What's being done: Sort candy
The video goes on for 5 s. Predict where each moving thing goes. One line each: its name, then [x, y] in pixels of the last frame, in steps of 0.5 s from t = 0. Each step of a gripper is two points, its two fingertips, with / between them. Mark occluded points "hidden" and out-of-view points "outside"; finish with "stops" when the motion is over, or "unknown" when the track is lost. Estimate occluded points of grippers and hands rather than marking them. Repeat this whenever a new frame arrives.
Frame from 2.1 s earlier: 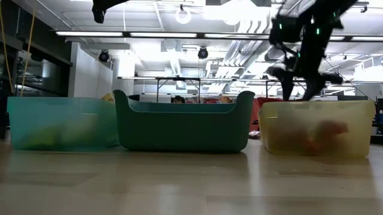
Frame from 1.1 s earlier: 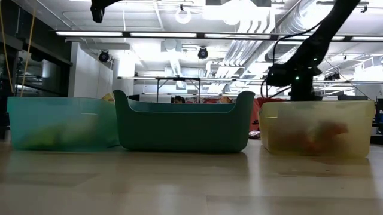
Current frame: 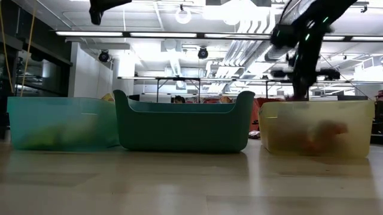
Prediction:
large red candy bag: [294, 104] [278, 40] [277, 5] [300, 15] [316, 49] [328, 99] [331, 109] stops
robot's left gripper: [132, 0]/outside outside outside outside outside outside outside [136, 2]/outside [130, 75]/[137, 75] [110, 119]/[118, 122] [113, 122]/[120, 126]
robot's right gripper: [297, 99]/[298, 99] [270, 20]/[270, 20] [266, 5]/[266, 5] [276, 1]/[276, 1] [333, 52]/[332, 54] [326, 66]/[321, 81] outside outside outside outside outside

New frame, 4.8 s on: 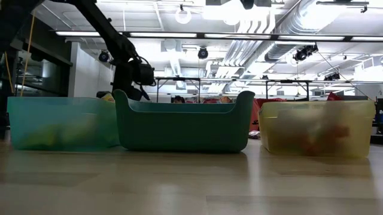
small red candy packet: hidden hidden hidden hidden hidden hidden hidden [150, 58] [156, 38] [162, 17] [167, 2]
robot's left gripper: [111, 122]/[119, 126] [114, 122]/[121, 126] [113, 123]/[123, 126] [117, 118]/[127, 121] [108, 132]/[120, 134] [114, 131]/[124, 132] [126, 124]/[126, 124] [144, 53]/[144, 53] outside [168, 2]/[168, 2] outside
robot's right gripper: outside outside outside outside outside outside outside outside outside outside outside/[178, 5]

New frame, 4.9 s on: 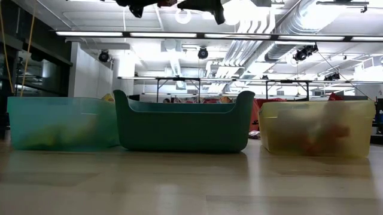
small red candy packet: [167, 1] [169, 3] [191, 6] [241, 26] [282, 59] [306, 87] hidden hidden hidden hidden hidden
robot's left gripper: outside [168, 1]/[168, 0] [157, 17]/[157, 12] [135, 21]/[137, 12] [139, 20]/[141, 9] [138, 19]/[142, 9] [138, 8]/outside [94, 64]/[103, 62] [74, 109]/[84, 111] [77, 128]/[88, 129] [90, 123]/[90, 123]
robot's right gripper: outside/[178, 6] outside [192, 1]/[192, 1] [236, 4]/[236, 4] [300, 78]/[300, 78] [303, 77]/[306, 82] [253, 21]/[259, 38] [236, 15]/[243, 30] [232, 24]/[240, 38] stops

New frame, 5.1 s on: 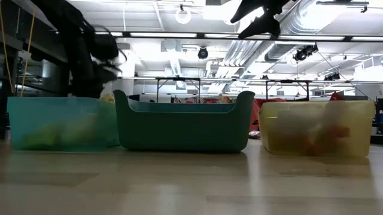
robot's left gripper: [94, 115]/[95, 115] [140, 24]/[140, 24] [167, 6]/[167, 6] [174, 25]/[174, 25] [184, 73]/[183, 69] [171, 50]/[170, 40] [152, 17]/[153, 4] [146, 18]/[146, 5] stops
robot's right gripper: [232, 24]/[239, 38] outside/[216, 6] outside/[188, 3] outside outside outside/[215, 15] [252, 67]/[266, 72] [277, 106]/[289, 104] [286, 128]/[298, 127] [289, 137]/[299, 136] [275, 104]/[276, 104]

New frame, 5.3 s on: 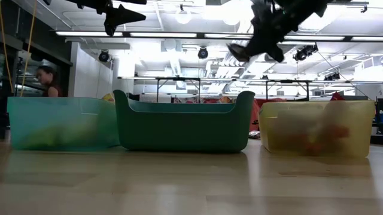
brown candy packet: [238, 53] [202, 30] [203, 60] hidden hidden hidden hidden hidden hidden hidden hidden
robot's left gripper: [146, 18]/[146, 4] [146, 18]/[146, 4] [146, 18]/[146, 4] [145, 18]/[146, 4] [146, 18]/[146, 4] [144, 26]/[148, 13] [105, 96]/[115, 97] [90, 127]/[102, 125] [91, 131]/[102, 130] [105, 131]/[105, 131] [114, 94]/[114, 94]
robot's right gripper: [243, 57]/[243, 57] [210, 39]/[209, 41] [212, 50]/[212, 57] [202, 10]/[201, 31] outside/[190, 3] outside/[193, 7] [195, 1]/[199, 17] stops

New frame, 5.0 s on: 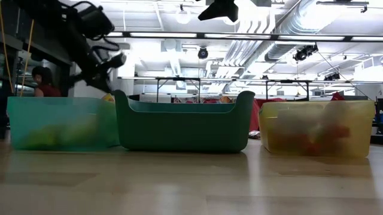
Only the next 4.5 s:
reddish-brown candy packet: hidden hidden hidden hidden hidden hidden hidden hidden [135, 24] [148, 14]
robot's left gripper: [114, 94]/[114, 94] [104, 118]/[104, 118] [105, 128]/[105, 128] [105, 136]/[105, 136] [119, 138]/[120, 138] [130, 100]/[131, 99] [120, 125]/[133, 120] [126, 136]/[137, 132] [142, 59]/[142, 59] [148, 7]/[148, 7]
robot's right gripper: [196, 1]/[200, 19] [196, 1]/[200, 19] [196, 1]/[200, 19] [196, 1]/[200, 19] [196, 1]/[200, 19] [196, 1]/[200, 19] [196, 1]/[200, 19] [196, 1]/[201, 19] outside/[199, 16] outside

